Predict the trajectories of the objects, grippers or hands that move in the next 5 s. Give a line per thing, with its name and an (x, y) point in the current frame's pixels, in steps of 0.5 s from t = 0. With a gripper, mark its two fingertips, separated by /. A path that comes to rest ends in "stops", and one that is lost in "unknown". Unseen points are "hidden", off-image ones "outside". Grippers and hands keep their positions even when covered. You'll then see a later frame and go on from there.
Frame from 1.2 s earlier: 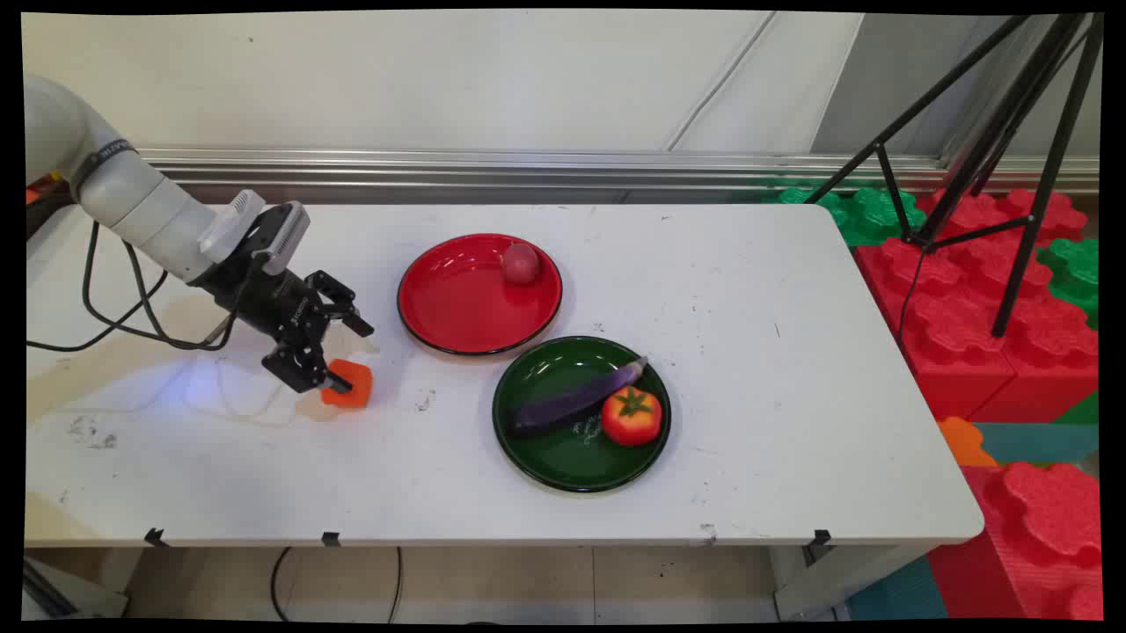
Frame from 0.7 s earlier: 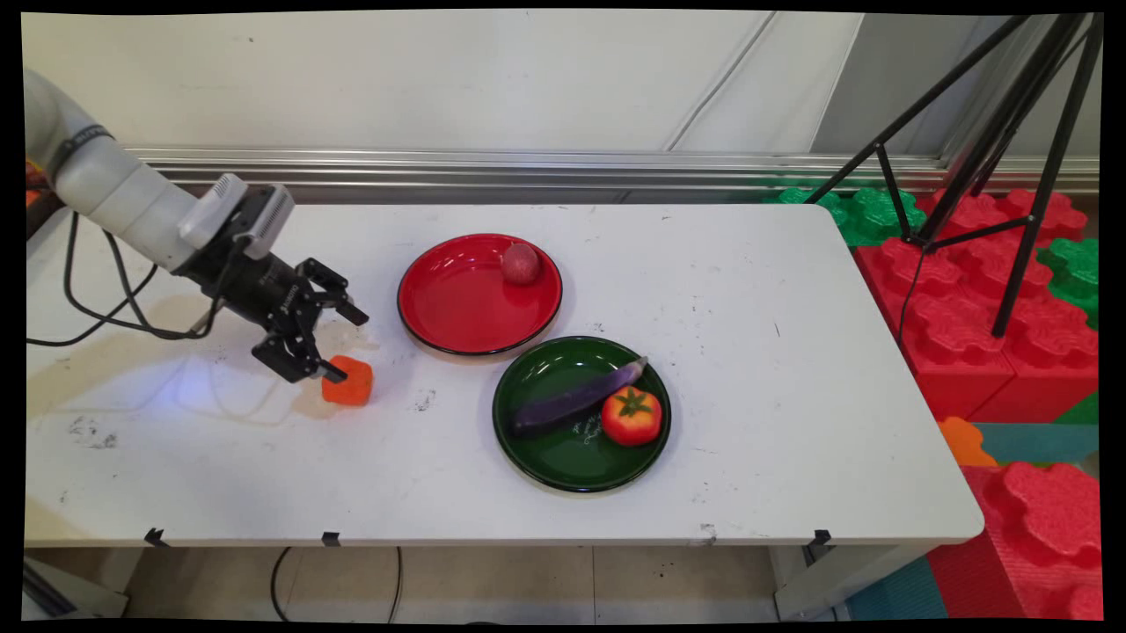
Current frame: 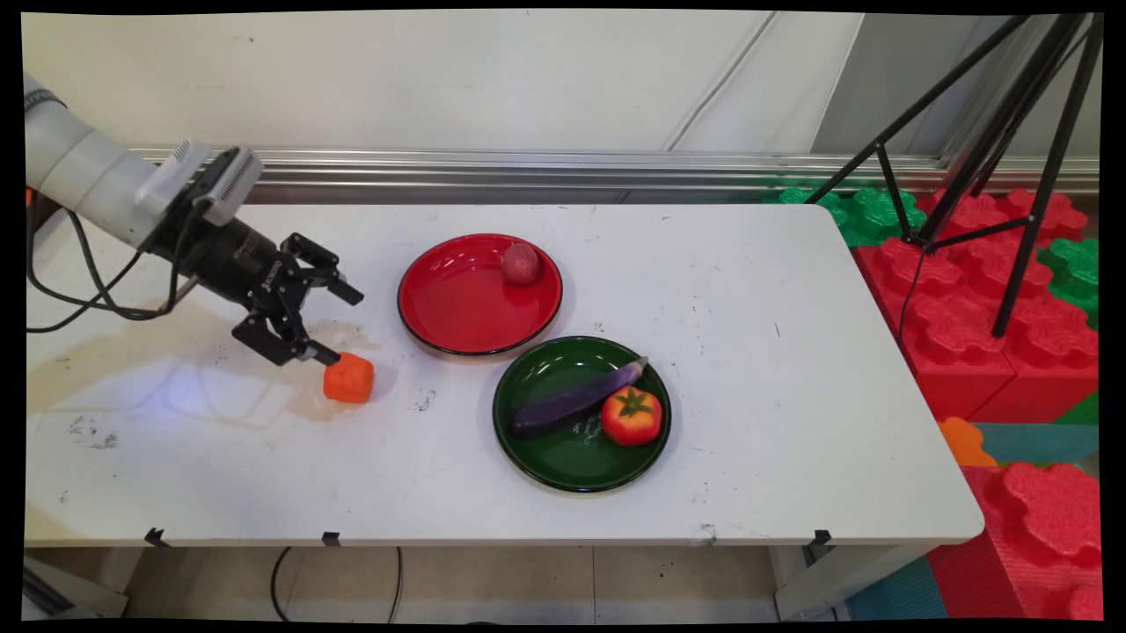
purple eggplant: (577, 399) (577, 399) (577, 399) (577, 399) (577, 399) (578, 399) (582, 398) (586, 398) (589, 395) (585, 385) (571, 372)
red tomato: (632, 417) (632, 417) (632, 417) (632, 417) (632, 417) (630, 419) (623, 428) (616, 438) stops
black robot gripper: (334, 360)/(359, 299) (358, 354)/(381, 289) (404, 369)/(424, 304) (461, 393)/(475, 328) (492, 412)/(503, 349) (519, 427)/(528, 367) (530, 423)/(538, 376) (541, 419)/(549, 384) (548, 415)/(555, 388) (541, 406)/(549, 380) (523, 394)/(532, 367)

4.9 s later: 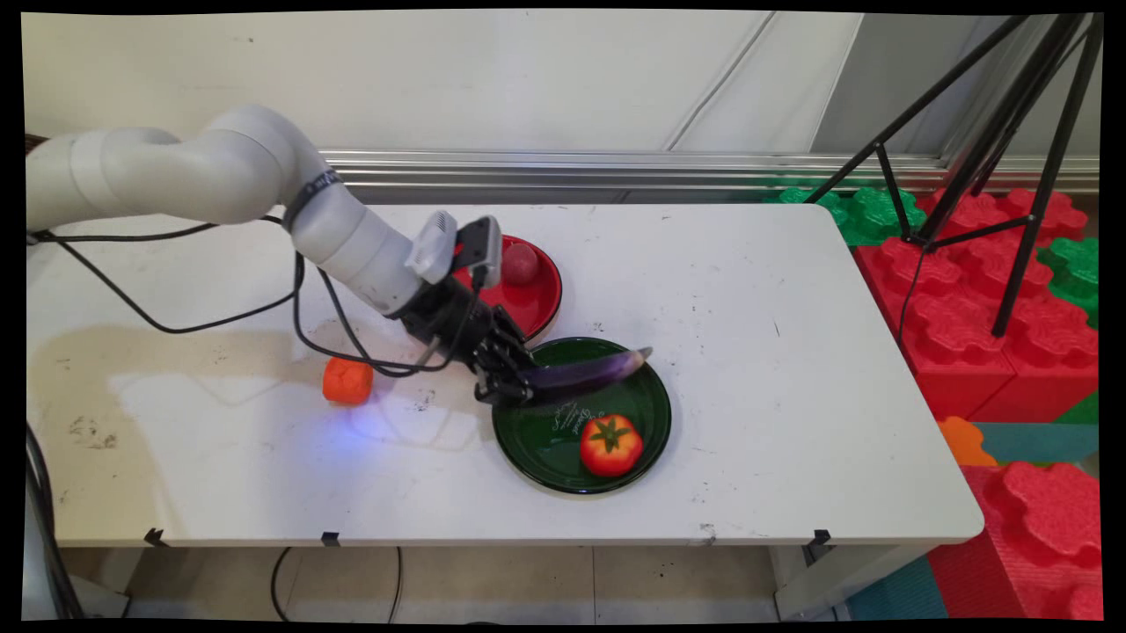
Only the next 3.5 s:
purple eggplant: (575, 376) (542, 347) (508, 318) (472, 290) (407, 283) (360, 282) (333, 296) (328, 317)
black robot gripper: (528, 397)/(537, 371) (492, 369)/(501, 342) (457, 341)/(466, 312) (420, 314)/(429, 284) (356, 303)/(370, 273) (311, 299)/(327, 270) (286, 310)/(300, 282) (285, 328)/(299, 299)

